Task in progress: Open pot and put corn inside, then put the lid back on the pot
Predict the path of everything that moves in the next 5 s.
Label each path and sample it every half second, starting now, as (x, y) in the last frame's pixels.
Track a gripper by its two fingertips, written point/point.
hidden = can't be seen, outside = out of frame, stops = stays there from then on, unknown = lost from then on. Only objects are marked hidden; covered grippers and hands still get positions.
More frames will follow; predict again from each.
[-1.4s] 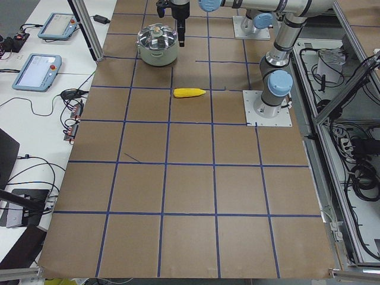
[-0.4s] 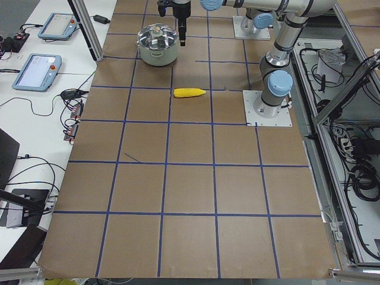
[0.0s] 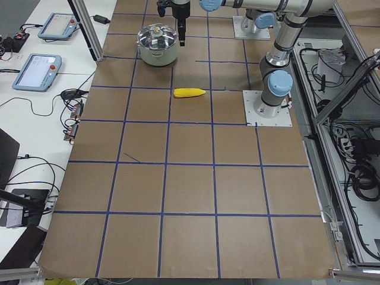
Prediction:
robot's right gripper: outside (162, 13)/(162, 4) (161, 22)/(160, 14) (162, 27)/(162, 19) (162, 30)/(161, 22) (162, 33)/(161, 24) (161, 35)/(160, 27) (158, 35)/(157, 27) stops

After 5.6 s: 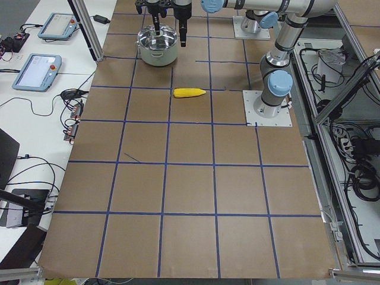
yellow corn cob: (189, 93) (189, 93) (189, 93) (189, 93) (189, 93) (189, 93) (189, 93) (189, 93) (187, 89) (174, 68) (161, 47)
robot's left gripper: (183, 47)/(184, 36) (183, 47)/(184, 36) (183, 47)/(184, 36) (184, 49)/(184, 37) (179, 68)/(180, 56) (177, 87)/(179, 75) (182, 95)/(184, 84) (183, 99)/(185, 89) (183, 97)/(184, 91) (170, 79)/(170, 75) (155, 52)/(156, 48)
robot's right gripper: (160, 36)/(159, 30) (160, 35)/(159, 31) (157, 29)/(156, 24) (154, 6)/(154, 1) outside outside stops

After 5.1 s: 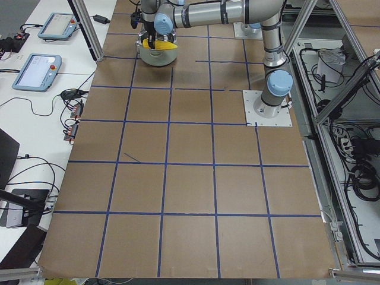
glass pot lid: hidden hidden hidden hidden hidden (148, 9) (149, 16) (151, 23) (152, 28) (152, 30) (152, 32)
yellow corn cob: (159, 45) (157, 40) (156, 35) (157, 44) stops
robot's left gripper: (154, 49)/(155, 46) (150, 36)/(151, 32) (150, 39)/(151, 34) (149, 42)/(153, 32) (148, 44)/(151, 33) (164, 51)/(166, 39) (180, 44)/(181, 32) (173, 45)/(175, 34) stops
robot's right gripper: outside outside outside outside outside (152, 3)/outside (152, 12)/(152, 7) (153, 22)/(153, 17) (154, 27)/(153, 23) (157, 30)/(156, 25) (156, 30)/(155, 26)

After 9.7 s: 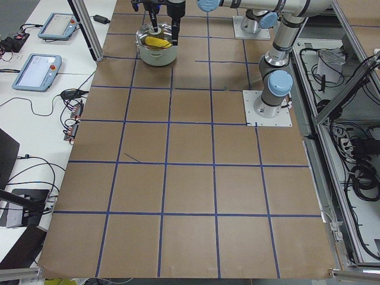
robot's right gripper: (158, 33)/(157, 28) (158, 33)/(157, 29) (159, 33)/(158, 28) (160, 33)/(159, 28) (160, 33)/(159, 29) (158, 32)/(157, 26) (152, 20)/(151, 13) outside outside outside outside

